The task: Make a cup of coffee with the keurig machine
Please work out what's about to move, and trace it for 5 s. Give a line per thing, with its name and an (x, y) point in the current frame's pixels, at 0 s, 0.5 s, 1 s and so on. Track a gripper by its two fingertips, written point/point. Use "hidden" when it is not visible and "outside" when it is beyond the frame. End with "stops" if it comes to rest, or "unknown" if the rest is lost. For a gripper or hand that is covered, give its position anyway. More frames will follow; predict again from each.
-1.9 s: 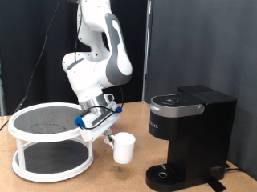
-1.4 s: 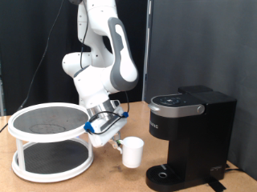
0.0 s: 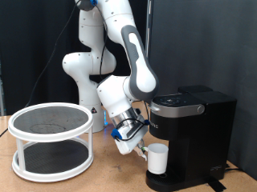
white mug with green tape on handle: (157, 159) (157, 159) (157, 163) (157, 162) (157, 162) (157, 162) (158, 163) (159, 163) (160, 163) (162, 163) (162, 163)
gripper: (142, 152)/(142, 153) (143, 152)/(143, 152) (144, 152)/(142, 155) (141, 149)/(136, 158) (135, 147)/(130, 157) (138, 145)/(134, 155) (143, 144)/(138, 153) (147, 143)/(142, 153) (148, 143)/(143, 153) (148, 145)/(144, 154) (144, 144)/(141, 154)

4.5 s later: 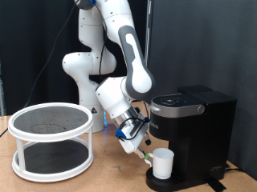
gripper: (148, 145)/(144, 154) (144, 144)/(141, 154) (135, 140)/(130, 151) (147, 122)/(147, 134) (153, 105)/(154, 116) (157, 88)/(161, 97) (160, 70)/(166, 78) (161, 57)/(166, 64) (163, 54)/(170, 56) (159, 54)/(169, 50) (149, 55)/(164, 57)

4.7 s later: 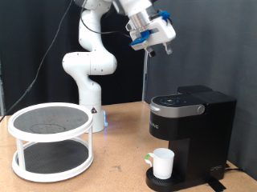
gripper: (154, 56)/(167, 54) (151, 53)/(165, 56) (157, 55)/(172, 55) (160, 63)/(175, 64) (165, 77)/(179, 79) (171, 90)/(175, 91) (173, 96)/(173, 96) (171, 96)/(171, 96) (169, 97)/(169, 97) (168, 100)/(168, 100) (168, 100)/(168, 100)

